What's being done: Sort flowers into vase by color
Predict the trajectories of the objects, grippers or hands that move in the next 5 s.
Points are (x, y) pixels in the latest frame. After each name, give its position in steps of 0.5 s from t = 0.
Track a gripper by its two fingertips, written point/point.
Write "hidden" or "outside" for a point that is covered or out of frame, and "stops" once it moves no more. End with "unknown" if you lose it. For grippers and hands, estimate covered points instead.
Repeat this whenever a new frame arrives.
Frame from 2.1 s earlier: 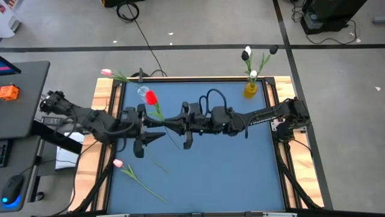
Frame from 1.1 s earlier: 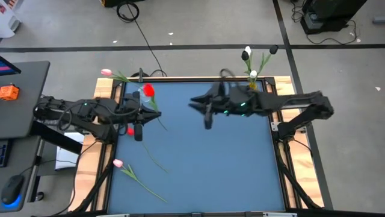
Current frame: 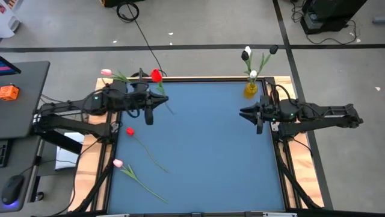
red tulip with leaves: (162, 91) (166, 92) (164, 87) (159, 81) (152, 75) (143, 69) (136, 66) (140, 71) (142, 72) stops
robot's left gripper: (168, 98)/(168, 98) (173, 100)/(173, 100) (172, 104)/(172, 104) (168, 105)/(168, 105) (151, 74)/(151, 74) (140, 70)/(140, 70) (139, 73)/(139, 73) (140, 73)/(142, 74) (138, 79)/(143, 81) (133, 93)/(137, 96) (142, 118)/(144, 119)

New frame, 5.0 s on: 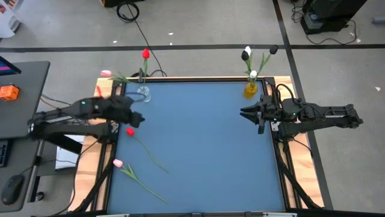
red tulip with thin stem: (146, 149) (146, 149) (146, 149) (146, 144) (147, 139) (145, 119) (137, 86) (134, 68) (138, 66) (141, 73) (141, 72)
robot's left gripper: (142, 118)/(144, 119) (143, 137)/(146, 136) (134, 142)/(137, 140) (134, 139)/(137, 137) (139, 136)/(139, 136) (145, 109)/(145, 109) (134, 67)/(134, 67) (132, 54)/(132, 54) (136, 55)/(136, 55) (135, 61)/(138, 62) (130, 78)/(136, 79)

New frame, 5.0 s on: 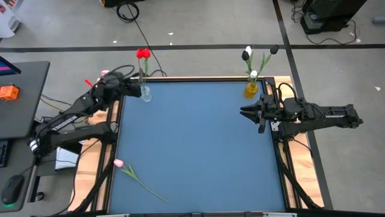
robot's left gripper: (130, 78)/(136, 79) (144, 104)/(147, 106) (139, 117)/(143, 118) (137, 133)/(141, 134) (137, 157)/(142, 157) (148, 161)/(153, 161) (144, 166)/(149, 167) (148, 173)/(153, 174) (143, 174)/(152, 175) (139, 174)/(149, 173) (136, 178)/(145, 178)

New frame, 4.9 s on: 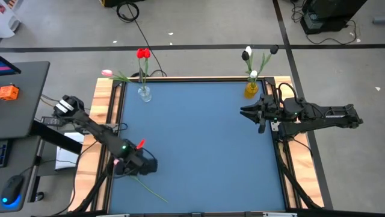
pink tulip: (137, 180) (137, 179) (140, 175) (142, 172) (144, 168) (144, 167) (144, 160) (148, 150) (153, 140) (158, 130) (133, 96)
robot's left gripper: (137, 174)/(147, 174) (138, 182)/(148, 182) (141, 181)/(149, 181) (142, 175)/(147, 175) (148, 170)/(150, 171) (142, 171)/(148, 171) (144, 169)/(149, 169) (150, 169)/(150, 169) (157, 160)/(157, 160) (158, 136)/(158, 136) (127, 85)/(127, 85)

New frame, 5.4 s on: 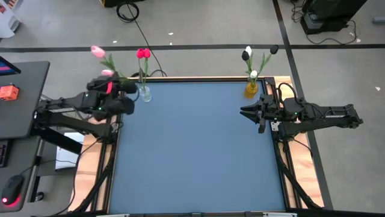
pink tulip: (113, 68) (135, 58) (137, 60) (138, 61) (140, 66) (143, 71) stops
robot's left gripper: (116, 72)/(116, 72) (133, 65)/(133, 65) (141, 66)/(141, 66) (137, 66)/(137, 66) (138, 70)/(139, 70) (139, 81)/(144, 82) (165, 99)/(167, 105) (171, 111)/(172, 117) (164, 135)/(164, 135) (151, 136)/(151, 136) (151, 143)/(151, 143)

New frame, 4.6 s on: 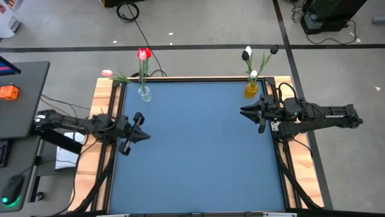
robot's left gripper: (150, 137)/(150, 137) (152, 144)/(152, 144) (150, 146)/(150, 146) (149, 143)/(149, 143) (149, 141)/(149, 142) (151, 137)/(151, 137) (148, 137)/(148, 137) (150, 133)/(150, 134) stops
robot's right gripper: (240, 112)/(240, 109) (240, 112)/(240, 109) (240, 112)/(240, 109) (240, 112)/(240, 109) (240, 112)/(240, 109) (240, 112)/(240, 108) (240, 112)/(240, 108) (240, 112)/(240, 108) (240, 112)/(240, 108) (243, 112)/(243, 108) (247, 121)/(246, 116)

